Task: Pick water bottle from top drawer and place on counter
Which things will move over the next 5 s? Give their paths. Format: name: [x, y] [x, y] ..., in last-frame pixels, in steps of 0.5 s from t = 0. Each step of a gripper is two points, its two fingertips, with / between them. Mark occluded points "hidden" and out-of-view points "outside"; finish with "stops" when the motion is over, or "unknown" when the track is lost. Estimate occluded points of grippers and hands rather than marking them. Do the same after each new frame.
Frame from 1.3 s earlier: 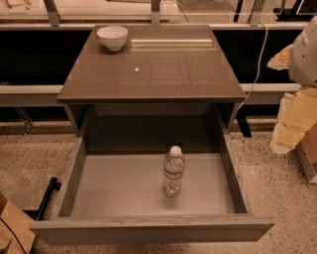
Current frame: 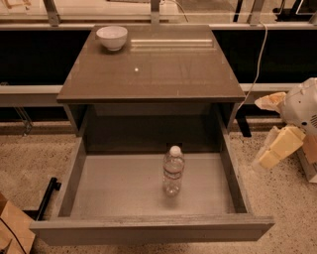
clear plastic water bottle: [173, 172] [173, 172] [173, 172] [173, 171] [173, 171] [172, 170] [174, 162] [175, 150] [186, 122] [194, 89] [195, 70]
robot gripper with yellow fingers: [257, 168]/[256, 103] [245, 169]/[248, 107] [224, 174]/[229, 116] [202, 179]/[208, 127] [186, 181]/[191, 136] [169, 182]/[175, 145] [166, 173]/[171, 144] [170, 158]/[174, 137] [180, 129]/[185, 112] [190, 96]/[195, 78] [191, 78]/[196, 61]

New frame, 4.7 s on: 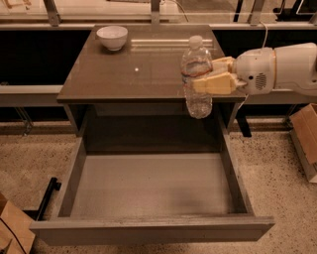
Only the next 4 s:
clear plastic water bottle: [197, 78] [195, 66] [192, 53] [190, 40] [188, 26] [188, 31] [187, 43] [188, 51] [189, 54]
robot gripper with yellow fingers: [194, 85]/[199, 67] [189, 74]/[195, 58] [185, 60]/[192, 46] [182, 44]/[191, 33] [178, 29]/[189, 20] [178, 33]/[189, 26] [178, 44]/[188, 37] [178, 51]/[189, 44] [179, 53]/[190, 47]

